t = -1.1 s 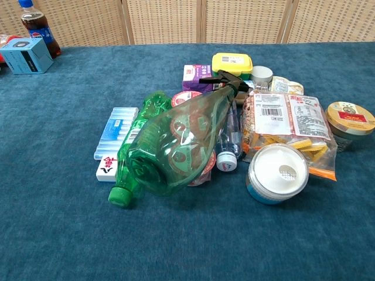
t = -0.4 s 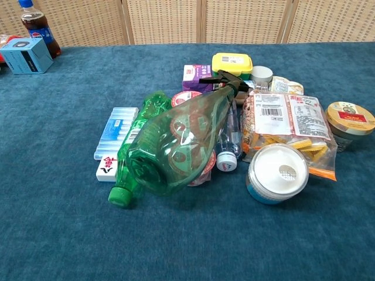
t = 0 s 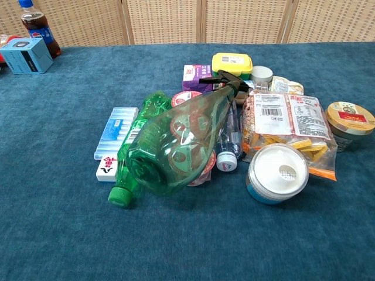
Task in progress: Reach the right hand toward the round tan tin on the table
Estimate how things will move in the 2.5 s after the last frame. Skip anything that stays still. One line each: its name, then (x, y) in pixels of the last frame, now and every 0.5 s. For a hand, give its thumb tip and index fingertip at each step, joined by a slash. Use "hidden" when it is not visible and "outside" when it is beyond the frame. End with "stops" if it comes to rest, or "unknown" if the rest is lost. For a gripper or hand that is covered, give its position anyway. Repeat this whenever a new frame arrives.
round tan tin: (350, 121) (350, 121) (350, 121) (351, 120) (359, 92) (359, 30)
right five-fingered robot hand: outside (361, 144)/(327, 80) (347, 147)/(314, 89) (342, 142)/(324, 111) (348, 115)/(335, 88) (344, 57)/(336, 24)

